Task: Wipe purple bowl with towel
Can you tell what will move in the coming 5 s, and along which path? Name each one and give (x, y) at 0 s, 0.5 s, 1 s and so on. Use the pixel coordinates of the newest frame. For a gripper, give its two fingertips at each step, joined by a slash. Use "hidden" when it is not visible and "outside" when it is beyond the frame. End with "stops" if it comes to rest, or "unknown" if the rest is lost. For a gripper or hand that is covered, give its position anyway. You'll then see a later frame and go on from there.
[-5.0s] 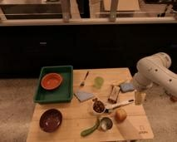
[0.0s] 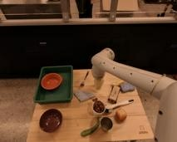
robot's right gripper: (97, 88)/(92, 72) (94, 86)/(90, 71) (93, 84)/(89, 69) (92, 82)/(88, 67) (90, 82)/(85, 69) (91, 89)/(86, 74) (89, 93)/(85, 78) (87, 97)/(85, 82) (87, 100)/(85, 85) (87, 101)/(85, 86) (87, 102)/(85, 87)

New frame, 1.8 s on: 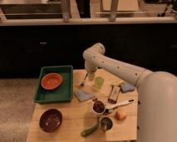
gray towel: (84, 96) (84, 96) (84, 96) (84, 96) (84, 96) (84, 96) (84, 96) (83, 96) (82, 96) (80, 96) (79, 96)
robot's right gripper: (90, 80)/(86, 68) (91, 87)/(86, 72) (89, 91)/(85, 76) (88, 95)/(84, 80) (86, 99)/(85, 84) (87, 101)/(86, 86) (87, 102)/(85, 87) (87, 103)/(85, 87) (86, 98)/(86, 90) (86, 94)/(86, 92) (86, 96)/(85, 91)

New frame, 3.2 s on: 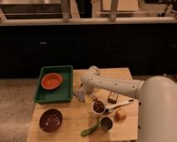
gray towel: (84, 96) (82, 96) (81, 96) (80, 96) (78, 96) (77, 96) (75, 96) (74, 96) (73, 96) (71, 96) (70, 96)
robot's right gripper: (87, 102)/(85, 87) (87, 102)/(85, 88) (86, 96)/(86, 92) (85, 93)/(85, 92) (86, 98)/(85, 89) (86, 97)/(84, 89) (86, 95)/(84, 90) (84, 93)/(83, 90) (82, 92)/(81, 91) (79, 93)/(78, 91) (75, 93)/(75, 92)

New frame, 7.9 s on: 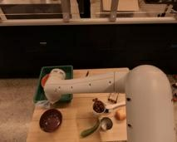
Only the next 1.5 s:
gray towel: (45, 104) (43, 106) (41, 111) (41, 117)
robot's right gripper: (50, 100)/(49, 99) (48, 101)/(48, 100) (47, 107)/(46, 105) (46, 112)/(45, 111)

